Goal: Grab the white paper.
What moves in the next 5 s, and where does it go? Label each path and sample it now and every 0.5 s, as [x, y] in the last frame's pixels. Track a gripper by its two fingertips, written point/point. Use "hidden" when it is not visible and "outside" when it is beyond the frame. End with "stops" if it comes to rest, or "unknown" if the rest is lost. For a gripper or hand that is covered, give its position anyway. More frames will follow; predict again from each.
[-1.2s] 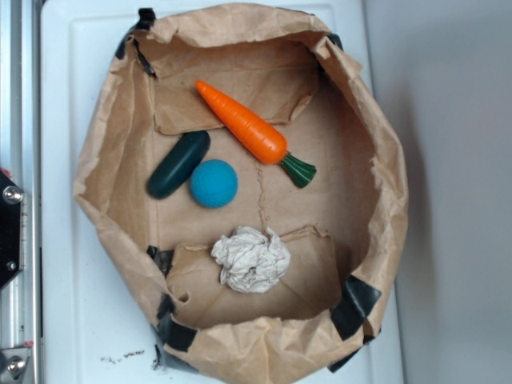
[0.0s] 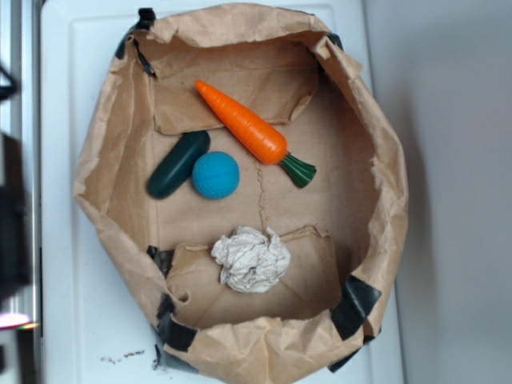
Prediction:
crumpled white paper: [251, 259] [251, 259] [251, 259] [251, 259] [251, 259] [252, 260] [253, 260] [254, 261] [200, 237] [166, 207] [259, 164]
blue ball: [215, 174] hidden hidden hidden [215, 174] hidden hidden hidden hidden [263, 192] [294, 202]
black robot gripper: outside outside [202, 270]/[216, 173] [218, 248]/[232, 155] [234, 228]/[246, 142] [236, 241]/[247, 166] [242, 260]/[253, 200] [248, 278]/[258, 235] [191, 257]/[204, 217] [154, 229]/[165, 184] [238, 192]/[250, 138]

